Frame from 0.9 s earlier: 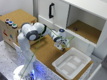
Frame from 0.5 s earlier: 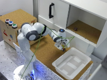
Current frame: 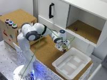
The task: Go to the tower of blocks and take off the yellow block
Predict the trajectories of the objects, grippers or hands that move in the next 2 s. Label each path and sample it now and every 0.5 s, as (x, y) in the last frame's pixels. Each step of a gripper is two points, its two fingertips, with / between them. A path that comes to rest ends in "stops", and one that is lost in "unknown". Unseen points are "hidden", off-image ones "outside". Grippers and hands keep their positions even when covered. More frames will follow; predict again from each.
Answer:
gripper: (65, 47)/(64, 46) (66, 48)/(63, 46) (66, 48)/(62, 45) (66, 47)/(62, 44) (65, 48)/(62, 45)

